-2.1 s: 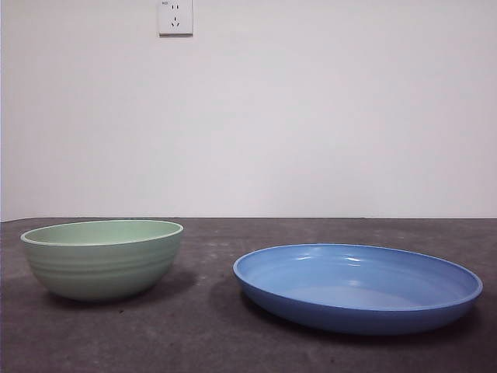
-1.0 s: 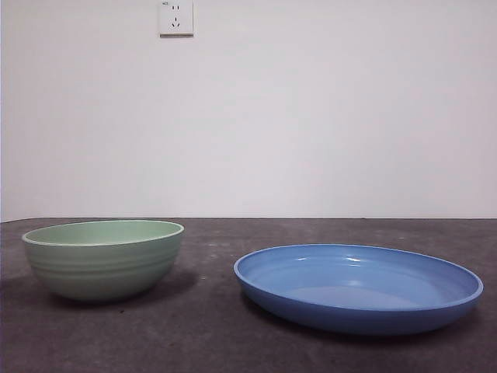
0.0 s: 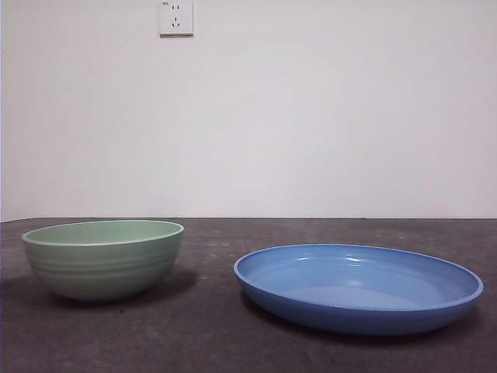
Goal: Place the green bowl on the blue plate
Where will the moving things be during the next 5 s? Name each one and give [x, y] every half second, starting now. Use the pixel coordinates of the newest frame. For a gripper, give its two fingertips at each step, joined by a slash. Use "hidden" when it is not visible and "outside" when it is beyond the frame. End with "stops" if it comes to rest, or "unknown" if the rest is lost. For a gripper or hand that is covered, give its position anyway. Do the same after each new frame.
green bowl: [102, 260] [102, 260] [102, 260] [102, 260] [102, 260] [102, 260] [102, 260] [102, 260] [90, 258] [100, 239] [196, 175]
left gripper: outside outside outside outside [0, 138]/[31, 100] [0, 216]/[60, 179] [4, 252]/[66, 223] [11, 265]/[63, 247] [24, 261]/[43, 255] [42, 233]/[52, 230] [136, 171]/[144, 168]

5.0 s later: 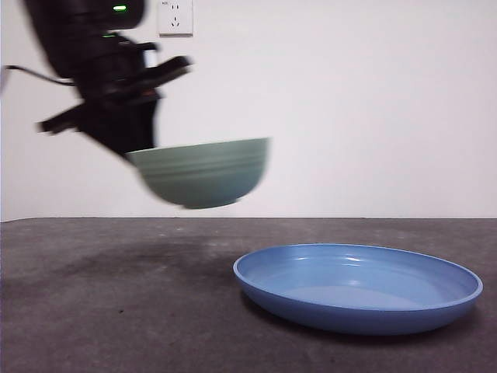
green bowl: [200, 173] [320, 192] [342, 248] [347, 259] stops
left gripper: [140, 169]/[148, 166] [255, 190]/[264, 187] [272, 235]/[281, 232] [272, 245]/[299, 238] [240, 170]/[304, 145] outside outside outside outside outside outside

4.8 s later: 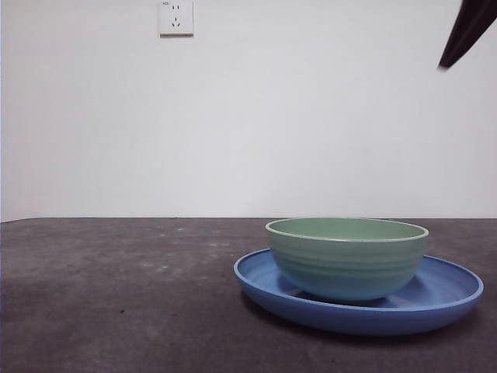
green bowl: [347, 260] [347, 260] [347, 260] [347, 259] [341, 253] [255, 196] [213, 238] [225, 250] stops
blue plate: [358, 289] [358, 289] [358, 289] [358, 289] [353, 282] [260, 222] [217, 265] [229, 276] stops
right gripper: [442, 68]/[495, 110] [411, 162]/[473, 205] [421, 225]/[471, 251] [437, 278]/[467, 286] [432, 272]/[439, 274] [341, 212]/[348, 215] [302, 246]/[312, 248] [319, 206]/[349, 216] [358, 67]/[423, 101] outside outside

